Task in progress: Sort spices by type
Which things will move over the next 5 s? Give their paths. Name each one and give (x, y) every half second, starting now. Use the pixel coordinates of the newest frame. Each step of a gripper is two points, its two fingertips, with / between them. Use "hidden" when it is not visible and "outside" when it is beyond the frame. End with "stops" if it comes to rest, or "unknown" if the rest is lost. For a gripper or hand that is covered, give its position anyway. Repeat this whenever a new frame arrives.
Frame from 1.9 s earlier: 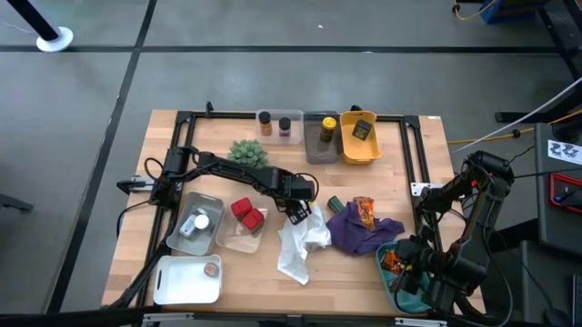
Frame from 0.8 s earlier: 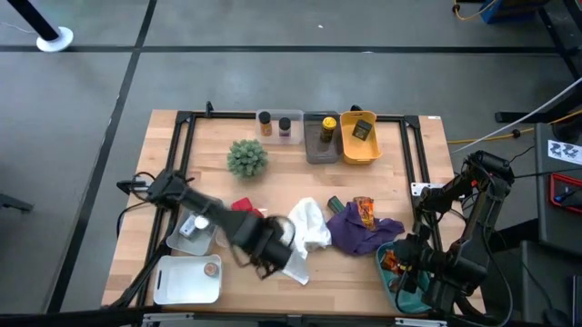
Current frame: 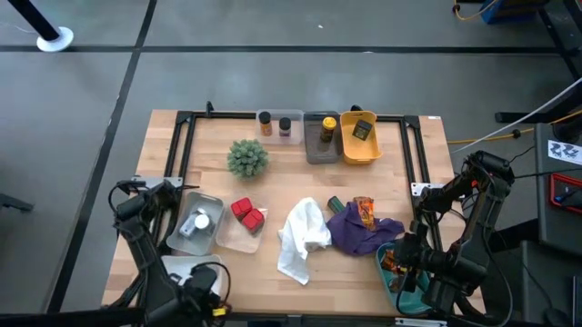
robot's left gripper: (203, 291)/(213, 296) (199, 282)/(209, 286) (203, 282)/(218, 290) (203, 271)/(219, 280) (238, 238)/(249, 253) (256, 208)/(263, 224) (267, 189)/(271, 206) (274, 184)/(277, 201) (276, 187)/(279, 204) (285, 188)/(288, 205) (309, 184)/(311, 203)
robot's right gripper: (386, 256)/(390, 243) (385, 257)/(388, 243) (385, 258)/(388, 244) (384, 257)/(387, 243) (368, 240)/(374, 227) (349, 209)/(355, 197) (338, 201)/(344, 191) (337, 207)/(342, 197) (336, 209)/(341, 200) (331, 200)/(333, 194) (330, 192)/(332, 186)

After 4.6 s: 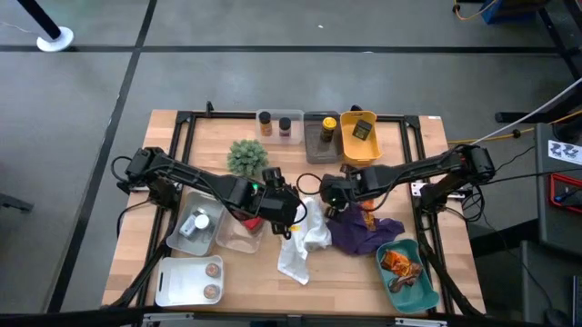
dark green spice box: hidden hidden hidden (319, 194) (318, 196) (317, 198) (320, 198) (323, 194) (325, 186) (346, 146) hidden
robot's left gripper: (290, 187)/(293, 204) (314, 183)/(314, 202) (321, 181)/(322, 199) (313, 183)/(313, 201) (310, 177)/(312, 195) (312, 177)/(316, 195) (312, 176)/(316, 194) (320, 173)/(325, 191) (307, 172)/(311, 190) (287, 175)/(291, 193) (288, 175)/(291, 194)
robot's right gripper: (329, 197)/(331, 191) (331, 192)/(333, 185) (327, 197)/(327, 190) (322, 199)/(321, 192) (323, 202)/(322, 195) (323, 202)/(322, 195) (324, 204)/(323, 196) (323, 206)/(322, 197) (329, 193)/(330, 185) (352, 156)/(355, 149) (360, 136)/(364, 132)

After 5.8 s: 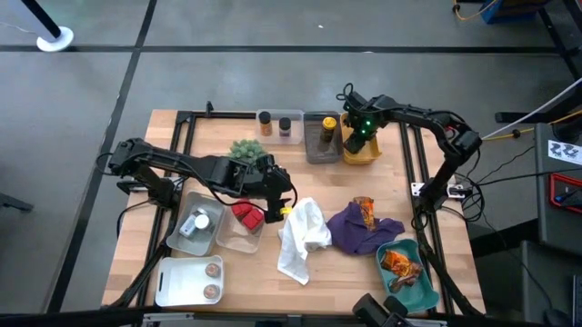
orange spice packet: (365, 213) (365, 213) (365, 213) (365, 213) (365, 213) (365, 213) hidden hidden hidden (346, 195) (345, 197)
robot's left gripper: (288, 180)/(290, 198) (289, 180)/(292, 198) (288, 181)/(291, 199) (288, 189)/(290, 207) (298, 189)/(301, 208) (301, 193)/(303, 211) stops
robot's right gripper: (356, 146)/(361, 141) (362, 149)/(369, 141) (374, 150)/(381, 143) (384, 167)/(391, 158) (378, 200)/(384, 193) (373, 213)/(379, 206) (366, 218)/(373, 211) (367, 217)/(371, 213) (362, 214)/(363, 212) (358, 203)/(358, 203) (350, 196)/(350, 196)

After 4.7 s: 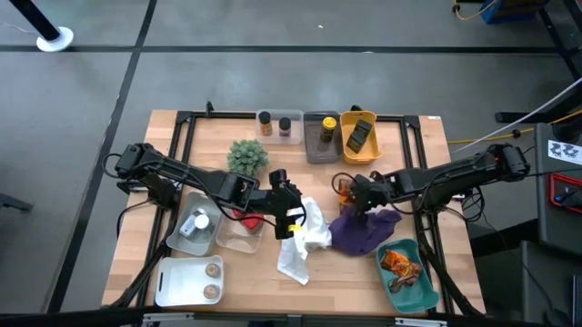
orange spice packet: (346, 195) (344, 198) (342, 200) (341, 203) (341, 204) (338, 206) (330, 215) stops
robot's left gripper: (302, 195)/(304, 213) (313, 203)/(312, 222) (336, 207)/(332, 222) (341, 196)/(339, 211) (340, 202)/(340, 205) (339, 206)/(339, 207) (328, 218)/(328, 218) (329, 213)/(329, 214) (331, 210)/(331, 211) (332, 212)/(332, 213) (325, 215)/(325, 216)
robot's right gripper: (353, 201)/(354, 201) (348, 194)/(348, 194) (347, 207)/(347, 206) (345, 212)/(346, 211) (344, 212)/(345, 211) (344, 214)/(345, 210) (356, 221)/(354, 209) (352, 229)/(348, 217) (345, 226)/(343, 213) (333, 227)/(332, 214) (334, 227)/(333, 214)

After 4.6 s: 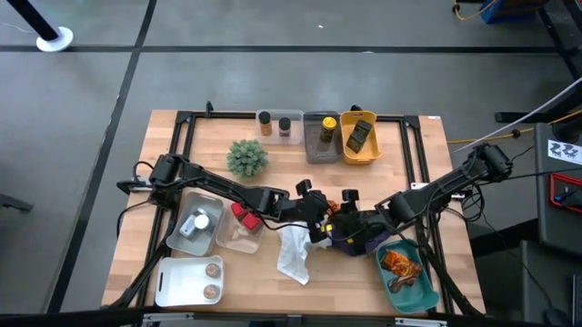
orange spice packet: (330, 211) (329, 216) (328, 220) (326, 225) (326, 229) (328, 227) (340, 229) (373, 248) (392, 261) stops
robot's left gripper: (332, 212)/(332, 213) (325, 217)/(325, 218) (326, 219)/(326, 220) (331, 226)/(331, 227) (332, 228)/(332, 230) (332, 228)/(332, 230) (331, 229)/(331, 232) (308, 216)/(308, 219) (299, 209)/(299, 213) (268, 183)/(269, 186) (241, 173)/(242, 176)
robot's right gripper: (333, 227)/(332, 214) (335, 227)/(334, 213) (341, 229)/(339, 216) (338, 230)/(336, 217) (335, 234)/(333, 227) (336, 234)/(336, 232) (348, 234)/(348, 232) (377, 246)/(377, 243) (401, 262)/(402, 260) (401, 268)/(402, 261) (399, 269)/(400, 257)

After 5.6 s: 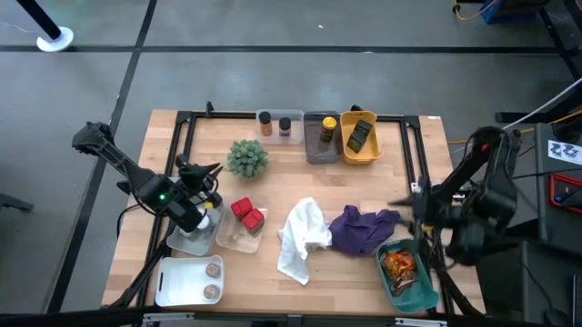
robot's left gripper: (221, 164)/(223, 167) (221, 173)/(222, 175) (210, 150)/(212, 152) (228, 163)/(230, 165) (251, 177)/(251, 180) (244, 180)/(243, 182) (236, 179)/(235, 182) (235, 177)/(235, 179) (236, 181)/(236, 184) stops
robot's right gripper: (385, 222)/(387, 209) (391, 192)/(393, 180) (413, 154)/(414, 143) (402, 172)/(402, 161) (383, 210)/(381, 198) (392, 213)/(384, 202) (385, 201)/(381, 191) (371, 194)/(370, 184) (364, 190)/(364, 181) (361, 192)/(361, 182) (360, 195)/(360, 185)

